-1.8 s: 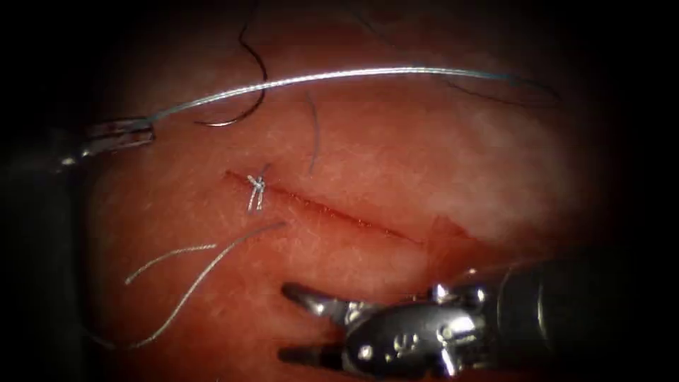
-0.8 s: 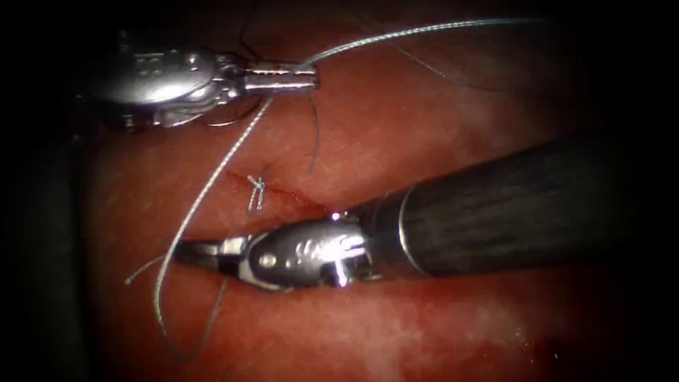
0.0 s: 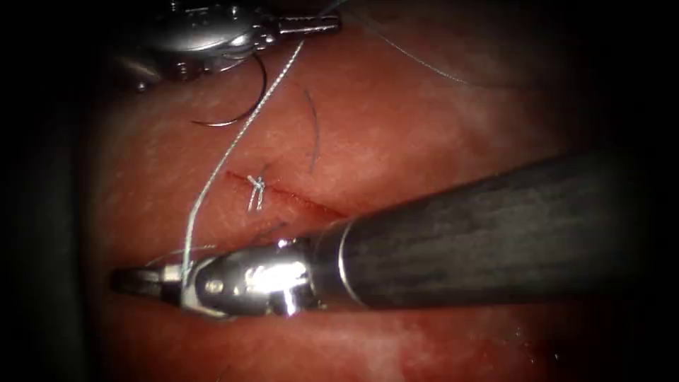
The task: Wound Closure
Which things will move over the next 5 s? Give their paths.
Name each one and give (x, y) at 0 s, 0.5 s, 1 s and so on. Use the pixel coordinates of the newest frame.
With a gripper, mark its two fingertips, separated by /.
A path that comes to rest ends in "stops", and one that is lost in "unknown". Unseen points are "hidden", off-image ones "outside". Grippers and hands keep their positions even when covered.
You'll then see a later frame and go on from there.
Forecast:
long pale blue suture thread: (281, 106) (310, 108) (338, 110) (363, 116) (372, 138) (382, 160) (388, 167) (390, 152) (392, 137) (401, 143) (416, 163)
left gripper: (338, 17)/(339, 27) (315, 44)/(316, 54) (291, 72)/(292, 82) (271, 104)/(272, 115) (268, 157)/(269, 170) (266, 211)/(266, 225) (268, 229)/(268, 243) (277, 193)/(277, 205) (287, 157)/(286, 168) (282, 165)/(281, 175) (267, 202)/(266, 212)
right gripper: (110, 276)/(110, 284) (165, 227)/(152, 255) (219, 179)/(194, 226) (262, 141)/(227, 203) (259, 148)/(225, 204) (256, 154)/(223, 205) (250, 164)/(221, 214) (242, 178)/(218, 233) (234, 193)/(215, 252) (250, 186)/(230, 243) (281, 165)/(258, 216)

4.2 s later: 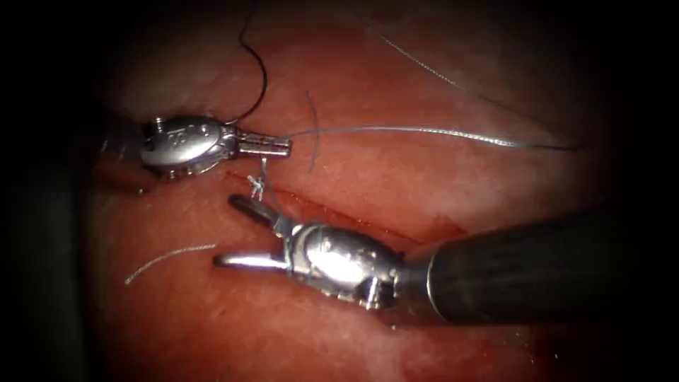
long pale blue suture thread: (393, 132) (407, 151) (421, 171) (424, 175) (424, 163) (418, 145) (396, 127) (366, 113) (335, 98) (329, 95) (329, 95)
left gripper: (291, 142)/(290, 153) (276, 180)/(275, 190) (261, 217)/(260, 227) (264, 227)/(263, 238) (280, 215)/(279, 227) (291, 203)/(289, 215) (290, 198)/(287, 210) outside outside outside outside
right gripper: (231, 198)/(214, 260) (263, 178)/(241, 232) (294, 157)/(268, 205) (310, 145)/(276, 188) (322, 126)/(284, 163) (327, 102)/(286, 135) (315, 103)/(279, 130) (299, 144)/(276, 162) (282, 186)/(273, 194) (271, 218)/(265, 226) (262, 248)/(256, 257)

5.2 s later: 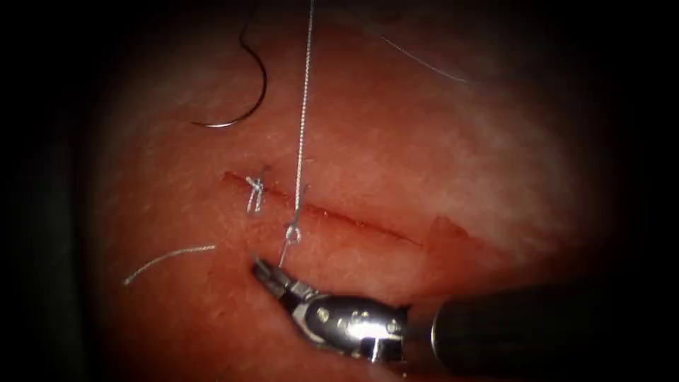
long pale blue suture thread: (329, 95) (326, 101) (324, 106) (313, 117) (329, 111) (366, 125) (361, 175) (355, 180) (339, 159) (324, 138) (335, 130)
left gripper: outside outside outside outside (358, 32)/(360, 41) (321, 152)/(324, 166) (287, 241)/(289, 255) (280, 299)/(280, 313) (228, 272)/(229, 284) (176, 244)/(177, 255) (205, 210)/(206, 218)
right gripper: (258, 260)/(253, 270) (254, 279)/(248, 289) (249, 298)/(243, 308) (266, 296)/(230, 340) (256, 322)/(217, 374) (221, 274)/(212, 303) (206, 212)/(205, 222) (172, 173)/(172, 181) (177, 166)/(176, 175) (181, 159)/(180, 169) (212, 194)/(218, 215)

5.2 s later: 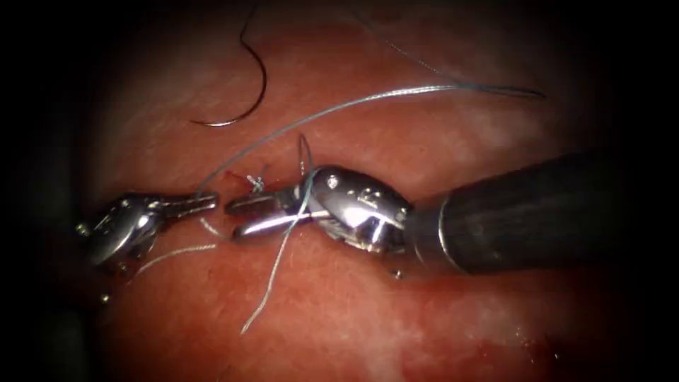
long pale blue suture thread: (339, 127) (339, 122) (339, 116) (339, 111) (338, 113) (334, 147) (334, 205) (332, 209) (330, 214) (329, 216) (321, 212)
left gripper: (216, 196)/(217, 204) (223, 164)/(225, 172) (235, 150)/(236, 158) (227, 149)/(228, 157) (221, 166)/(222, 174) (193, 243)/(195, 252) (155, 360)/(158, 370) outside outside outside outside
right gripper: (225, 208)/(233, 233) (222, 213)/(249, 265) (236, 245)/(269, 289) (255, 255)/(283, 287) (264, 258)/(268, 263) (271, 248)/(275, 254) (284, 228)/(287, 235) (296, 199)/(298, 205) (308, 169)/(308, 175) (325, 143)/(324, 149) (328, 143)/(327, 149)

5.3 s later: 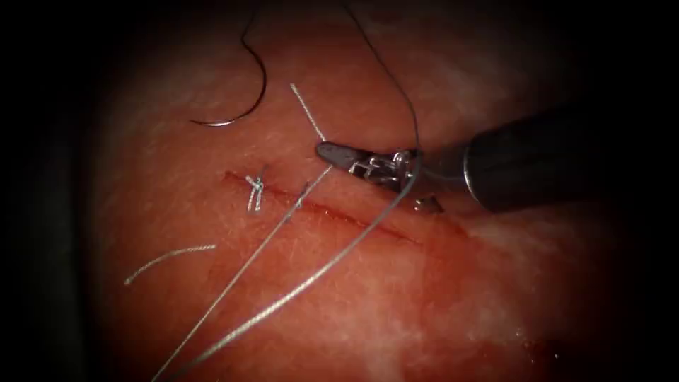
long pale blue suture thread: (313, 212) (313, 212) (324, 218) (369, 210) (390, 207) (397, 200) (398, 182) (371, 138) (366, 138) (360, 138) (356, 138)
left gripper: outside outside outside outside outside outside (352, 280)/(349, 297) (346, 164)/(344, 178) (325, 163)/(323, 175) (303, 161)/(303, 172) (282, 166)/(282, 175)
right gripper: (317, 147)/(316, 153) (314, 145)/(313, 151) (325, 123)/(323, 128) (342, 142)/(325, 174) (396, 132)/(368, 176) (387, 149)/(362, 192) (318, 197)/(304, 231) (245, 241)/(244, 248) (254, 226)/(252, 234) (263, 211)/(260, 219) (278, 192)/(273, 200)

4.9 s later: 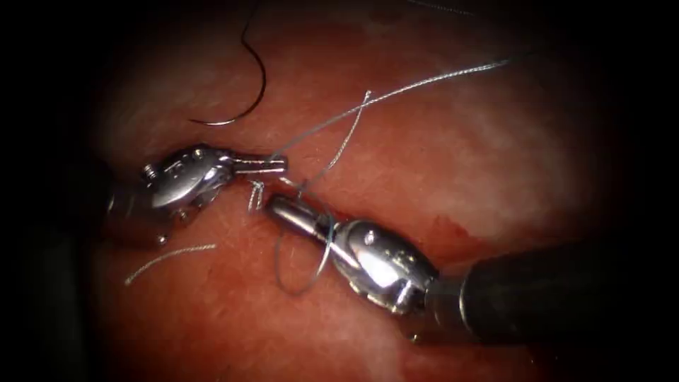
long pale blue suture thread: (355, 138) (361, 138) (371, 127) (377, 122) (371, 122) (366, 122) (323, 125) (300, 127) (303, 132) (305, 138) (306, 141)
left gripper: (286, 160)/(286, 170) (265, 190)/(265, 198) (285, 178)/(285, 187) (300, 177)/(300, 187) (294, 177)/(294, 186) (287, 176)/(287, 186) (291, 89)/(293, 97) (294, 37)/(296, 44) outside outside outside
right gripper: (271, 198)/(266, 207) (308, 164)/(301, 173) (355, 136)/(323, 161) (356, 119)/(323, 134) (337, 128)/(318, 138) (317, 137)/(313, 142) (298, 169)/(294, 175) (281, 205)/(278, 212) (273, 237)/(270, 244) (269, 245)/(266, 253) (260, 249)/(256, 258)

